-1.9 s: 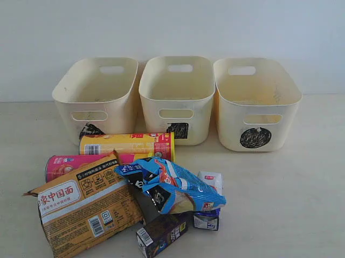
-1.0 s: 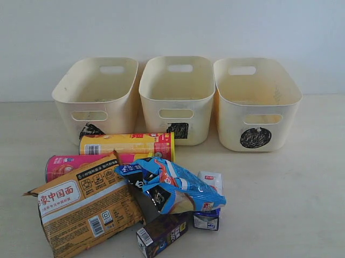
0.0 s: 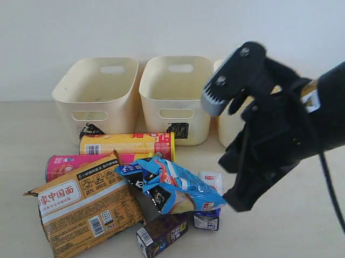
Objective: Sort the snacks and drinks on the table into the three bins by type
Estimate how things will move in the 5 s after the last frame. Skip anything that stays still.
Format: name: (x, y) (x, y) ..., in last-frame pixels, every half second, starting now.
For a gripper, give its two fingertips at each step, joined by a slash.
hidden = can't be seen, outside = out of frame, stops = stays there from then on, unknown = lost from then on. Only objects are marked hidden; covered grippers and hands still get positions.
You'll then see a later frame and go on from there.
blue noodle packet: (170, 185) (170, 185) (170, 183) (173, 167) (178, 143) (197, 108) (236, 56) (243, 46) (236, 80) (235, 98) (235, 99)
robot's right gripper: (225, 165)/(230, 157) (153, 214)/(185, 163) (149, 205)/(174, 165) (158, 192)/(169, 174) (163, 166)/(176, 148) (179, 118)/(196, 102) (230, 57)/(249, 48) (232, 49)/(249, 45) (231, 66)/(247, 64) (224, 70)/(254, 66) (250, 62)/(258, 60)

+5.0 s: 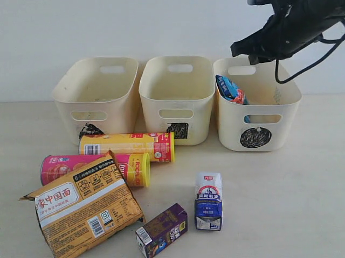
orange noodle packet: (85, 206) (85, 206) (85, 206) (85, 206) (85, 206) (85, 206) (82, 207) (84, 203) (85, 180) (105, 117) (174, 64)
pink chip can: (95, 171) (95, 171) (95, 171) (95, 171) (95, 171) (95, 171) (95, 170) (95, 170) (94, 173) (92, 181) (91, 183)
yellow chip can: (127, 148) (127, 148) (127, 148) (127, 148) (127, 148) (127, 148) (127, 148) (127, 148) (126, 150) (125, 156) (124, 158)
robot's right gripper: (250, 62)/(258, 60) (222, 100)/(222, 100) (157, 159)/(157, 159) (108, 197)/(145, 179) (103, 218)/(141, 198) (92, 213)/(132, 193) (87, 218)/(128, 199) (94, 214)/(116, 203) (92, 184)/(93, 183) (111, 115)/(112, 115) (186, 60)/(186, 60)

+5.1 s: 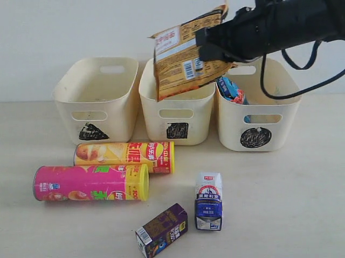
orange noodle packet: (190, 54) (252, 23) (259, 44) (265, 66) (271, 83) stops
robot's right gripper: (201, 54)/(201, 54) (257, 22)/(257, 22) (266, 59)/(266, 58) (244, 69)/(277, 61) (244, 33)/(265, 29) (216, 100)/(216, 100) (200, 163)/(200, 163) (176, 211)/(169, 170) (160, 253)/(144, 212) (157, 256)/(143, 219) (170, 250)/(152, 216)

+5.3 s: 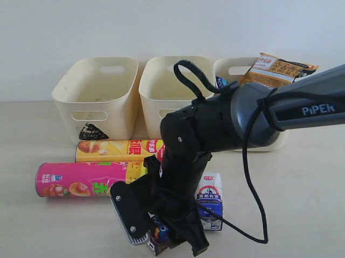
purple drink carton: (166, 227) (167, 227) (146, 188) (145, 96) (166, 54) (182, 56) hidden hidden hidden hidden hidden
cream bin with square mark: (177, 100) (177, 100) (177, 100) (177, 100) (177, 100) (176, 100) (170, 101) stops
robot's right gripper: (170, 245)/(152, 211) (172, 246)/(155, 214) (163, 232)/(152, 210) (135, 93)/(153, 80) (165, 49)/(184, 44) (170, 57)/(187, 55) (161, 62)/(191, 56) (170, 66)/(188, 62) (190, 111)/(190, 111) (195, 153)/(229, 144) (186, 189)/(229, 176)

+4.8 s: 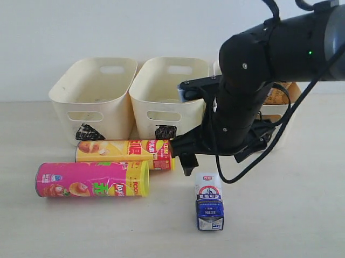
blue and white milk carton: (209, 201) (209, 201) (214, 190) (197, 141) (180, 101) (170, 79) (168, 84) (168, 100) (164, 104) stops
robot's right gripper: (187, 171)/(232, 159) (188, 204)/(225, 192) (200, 199)/(220, 191) (184, 139)/(205, 132) (174, 66)/(193, 60) (157, 68)/(174, 62) (164, 69)/(180, 63) (164, 77)/(190, 67) (218, 74)/(218, 74) (298, 74)/(298, 74) outside

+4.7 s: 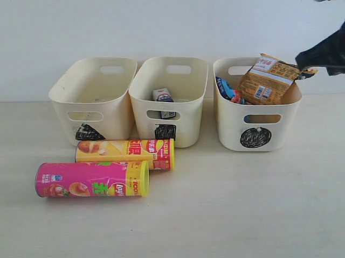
robot's right gripper: (332, 68)/(332, 68) outside outside outside outside outside outside stops

